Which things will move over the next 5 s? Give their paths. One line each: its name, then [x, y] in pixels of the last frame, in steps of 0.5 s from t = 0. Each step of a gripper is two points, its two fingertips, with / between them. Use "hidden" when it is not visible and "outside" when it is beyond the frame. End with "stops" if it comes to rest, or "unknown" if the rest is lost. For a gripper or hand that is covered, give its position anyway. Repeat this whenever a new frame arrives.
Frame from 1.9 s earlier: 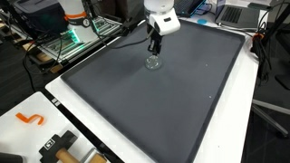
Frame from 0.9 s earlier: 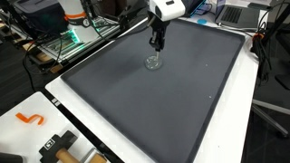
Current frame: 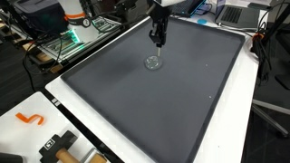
thin wooden stick: [159, 49] [162, 47] [164, 42] [164, 40] [165, 40] [167, 42] [167, 43] [166, 43] [166, 44] [166, 45] [167, 46]
gripper: [159, 47]/[160, 45] [163, 44]/[163, 43] [166, 38]/[166, 37] [166, 35]/[167, 35] [168, 36]/[169, 35] [170, 38]/[170, 38] [169, 38]/[170, 38] [169, 39]/[169, 39] [168, 39]/[169, 39] [168, 39]/[169, 39] [169, 42]/[170, 41]

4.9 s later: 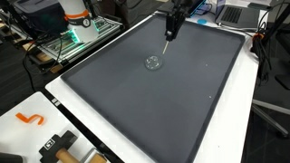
thin wooden stick: [167, 45] [169, 48] [170, 51] [168, 50] [168, 49] [170, 46] [171, 41] [170, 38] [169, 37] [170, 37] hidden
gripper: [169, 41]/[170, 40] [170, 44]/[171, 43] [170, 47]/[172, 46] [167, 48]/[168, 46] [167, 47]/[169, 45] [171, 44]/[172, 42] [171, 39]/[172, 36] [168, 36]/[169, 33] [167, 36]/[168, 33] [168, 38]/[169, 35] [170, 41]/[171, 38]

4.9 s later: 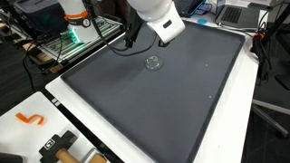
thin wooden stick: hidden hidden hidden hidden [177, 43] [172, 42] [168, 39] [166, 37] [165, 36] [164, 37] [156, 43]
gripper: [169, 40]/[170, 37] [172, 41]/[173, 38] [174, 41]/[174, 38] [176, 41]/[177, 38] [176, 43]/[176, 40] [171, 40]/[172, 38] [168, 37]/[169, 35] [167, 34]/[167, 32] [165, 33]/[166, 31] [165, 33]/[166, 31] [156, 41]/[157, 39]

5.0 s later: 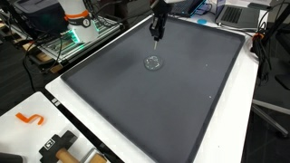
thin wooden stick: [156, 43] [150, 47] [150, 51] [150, 54] [150, 56] [150, 56] [151, 53] [153, 49] [154, 43] [155, 38] [155, 37]
gripper: [156, 41]/[157, 39] [150, 45]/[151, 43] [150, 49]/[151, 48] [151, 53]/[152, 51] [150, 54]/[151, 52] [150, 54]/[151, 53] [150, 54]/[151, 52] [152, 50]/[153, 48] [154, 39]/[155, 38] [155, 33]/[156, 32] [155, 33]/[156, 31]

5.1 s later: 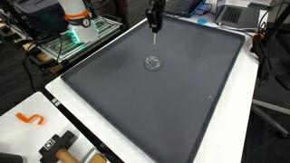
thin wooden stick: [155, 37] [158, 33] [163, 38] [164, 45] [166, 49] [167, 51] [169, 52] [170, 53] stops
gripper: [155, 33]/[156, 31] [159, 28]/[160, 26] [164, 34]/[165, 32] [166, 43]/[167, 42] [170, 46]/[170, 45] [171, 46]/[171, 46] [172, 48]/[172, 47] [173, 49]/[174, 48] stops

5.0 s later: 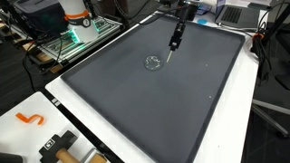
thin wooden stick: [170, 55] [170, 54] [171, 51] [170, 46] [168, 45] [169, 44] [169, 43] [169, 40] [169, 38] hidden hidden
gripper: [173, 50]/[173, 50] [173, 50]/[173, 50] [173, 47]/[173, 46] [172, 41]/[173, 40] [168, 42]/[169, 40] [169, 42]/[170, 39] [168, 42]/[169, 39] [168, 40]/[169, 37] [168, 39]/[168, 36] [169, 40]/[169, 38] [169, 41]/[170, 38]

